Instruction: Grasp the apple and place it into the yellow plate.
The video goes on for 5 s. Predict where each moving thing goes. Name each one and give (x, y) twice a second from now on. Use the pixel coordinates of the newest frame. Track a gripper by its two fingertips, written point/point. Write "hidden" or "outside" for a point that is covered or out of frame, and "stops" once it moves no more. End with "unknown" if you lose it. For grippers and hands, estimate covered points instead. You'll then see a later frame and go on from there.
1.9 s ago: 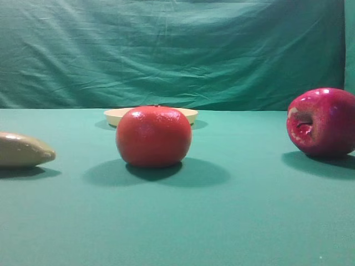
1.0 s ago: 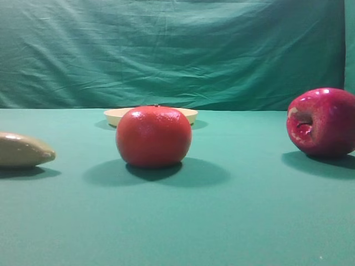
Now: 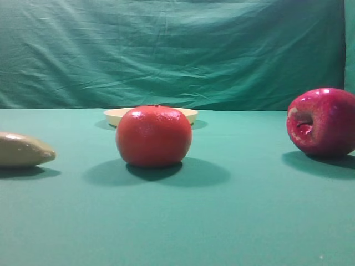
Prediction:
red apple: (323, 122) (323, 122) (323, 122) (323, 122) (323, 122) (322, 112) (321, 99) (277, 98) (225, 99) (173, 100) (159, 99)
black robot gripper: outside outside outside outside outside outside (291, 118)/(345, 105) (248, 109)/(299, 99) (197, 97)/(245, 91) (147, 86)/(191, 84) (137, 76)/(181, 74)

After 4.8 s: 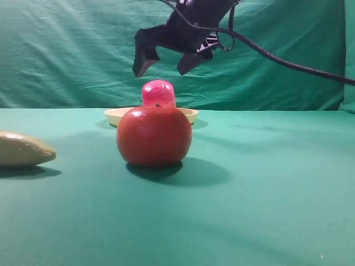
red apple: (159, 99) (159, 99) (159, 99) (164, 99) stops

